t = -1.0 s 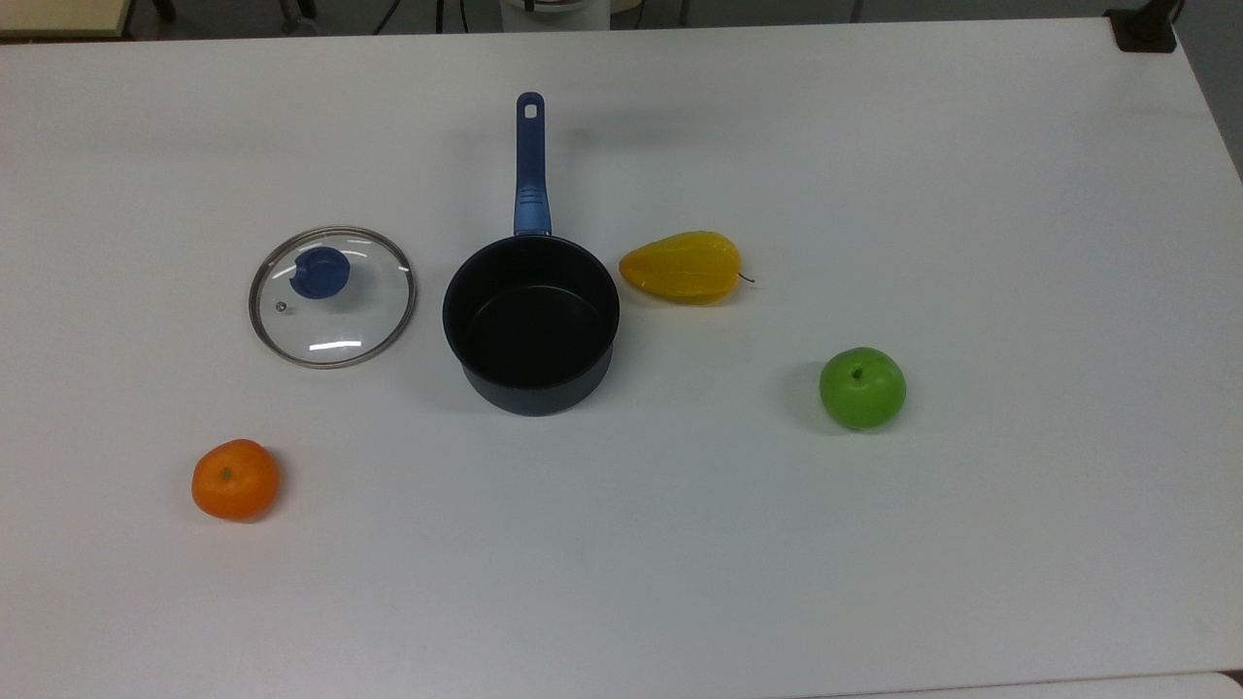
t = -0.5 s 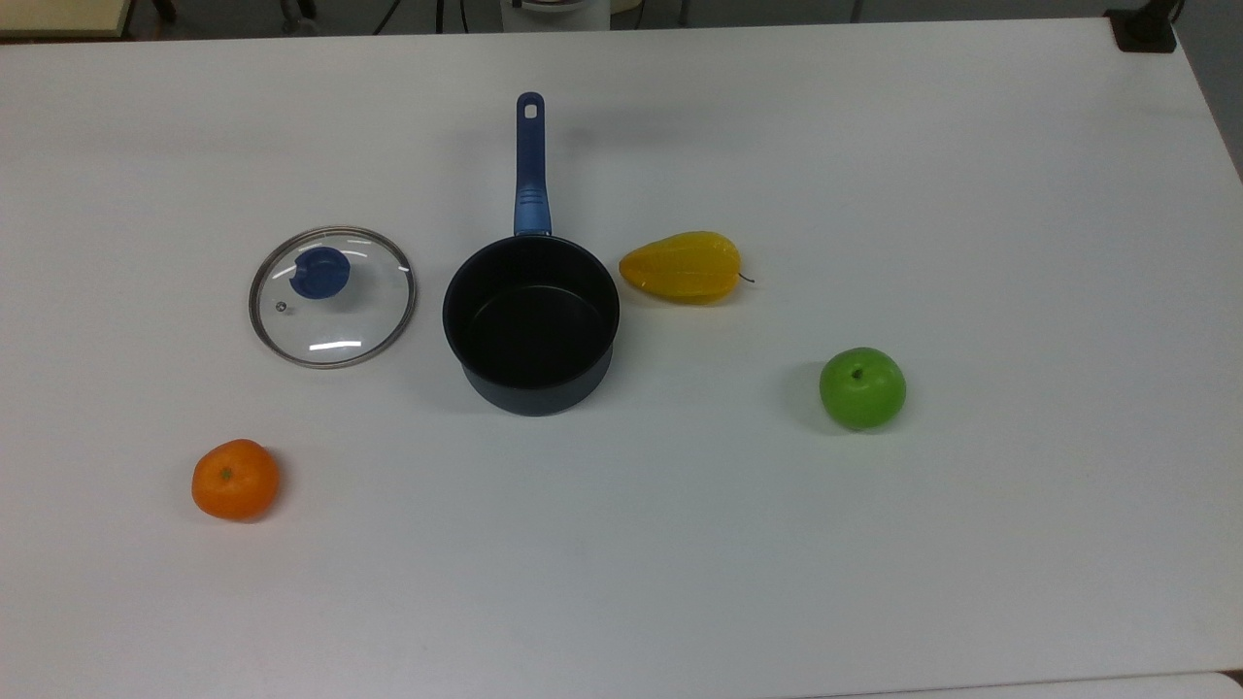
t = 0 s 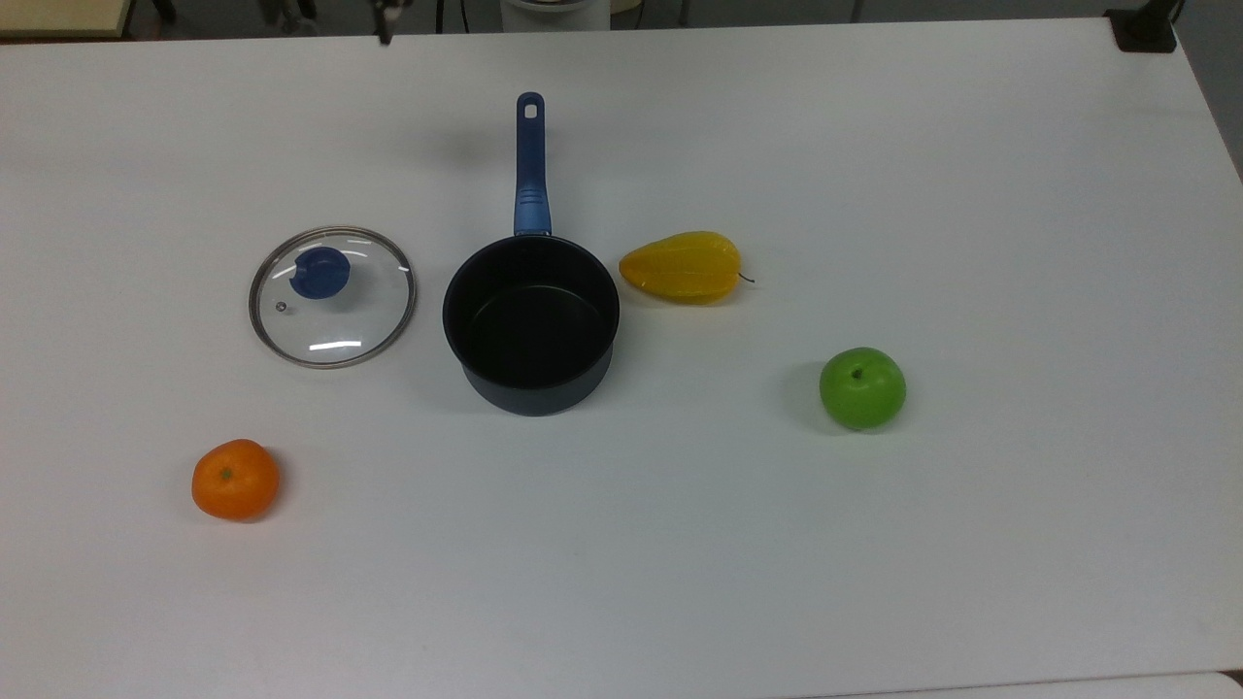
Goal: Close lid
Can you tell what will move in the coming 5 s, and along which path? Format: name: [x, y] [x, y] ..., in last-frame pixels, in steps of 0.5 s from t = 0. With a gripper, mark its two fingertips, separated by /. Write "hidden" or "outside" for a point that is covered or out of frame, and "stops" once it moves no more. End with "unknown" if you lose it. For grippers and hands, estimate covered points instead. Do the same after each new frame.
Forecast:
glass lid with blue knob: [332, 297] [332, 297] [332, 297] [332, 297] [332, 297] [334, 298] [322, 290] [357, 280] [454, 278] [504, 297] [533, 310]
gripper: [277, 26]/[380, 45] [254, 166]/[345, 188] [272, 250]/[357, 268] [286, 266]/[363, 274] [284, 267]/[357, 275] [286, 272]/[357, 280] [290, 274]/[343, 281] [272, 246]/[328, 257] [413, 246]/[474, 251] [468, 269]/[530, 271] [506, 288]/[566, 286]

